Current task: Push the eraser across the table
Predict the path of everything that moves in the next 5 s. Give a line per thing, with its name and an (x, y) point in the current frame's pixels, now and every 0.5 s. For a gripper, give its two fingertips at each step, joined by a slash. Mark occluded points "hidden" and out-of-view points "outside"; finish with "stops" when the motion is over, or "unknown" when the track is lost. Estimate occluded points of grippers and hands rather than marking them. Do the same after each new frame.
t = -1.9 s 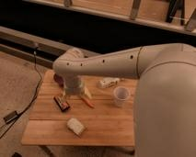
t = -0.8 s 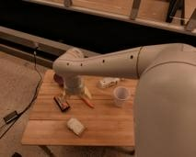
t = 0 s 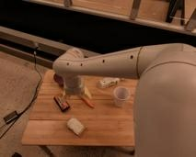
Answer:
black and orange eraser: (62, 103) (62, 103) (62, 103) (62, 103) (62, 103) (62, 103) (62, 103) hidden hidden hidden (67, 108)
robot's right gripper: (66, 103)/(90, 100) (66, 103)/(90, 100) (67, 103)/(90, 100) (67, 98)/(88, 96) (62, 94)/(81, 89) (57, 91)/(76, 86) (55, 91)/(73, 85) (55, 92)/(72, 87) (55, 96)/(73, 91) (60, 99)/(77, 94) (61, 102)/(79, 98)

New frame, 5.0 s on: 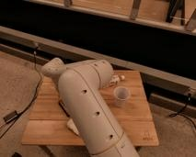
black and orange eraser: (67, 108) (71, 110) (75, 111) (79, 112) (84, 113) (88, 114) (92, 115) (99, 117) (115, 120) (120, 121) (121, 121)
robot's right gripper: (61, 102)/(79, 98) (64, 107)/(82, 102) (68, 111)/(86, 105) (72, 114)/(91, 109) (77, 115)/(96, 111) (82, 115)/(101, 113) (87, 117)/(106, 115) (92, 119)/(111, 118) (98, 119)/(117, 119) (100, 120)/(120, 121) (104, 122)/(124, 125)

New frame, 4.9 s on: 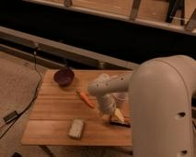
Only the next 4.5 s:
black and orange eraser: (121, 121) (121, 121) (121, 121) (121, 121) (120, 121) (124, 123) (142, 130) hidden hidden hidden
robot's right gripper: (103, 121)/(123, 123) (105, 124)/(126, 128) (105, 124)/(126, 128) (105, 124)/(125, 128) (106, 121)/(126, 125) (113, 121)/(133, 124) (123, 123)/(143, 127) (131, 125)/(153, 129) (132, 120)/(155, 127) (135, 117)/(160, 126)

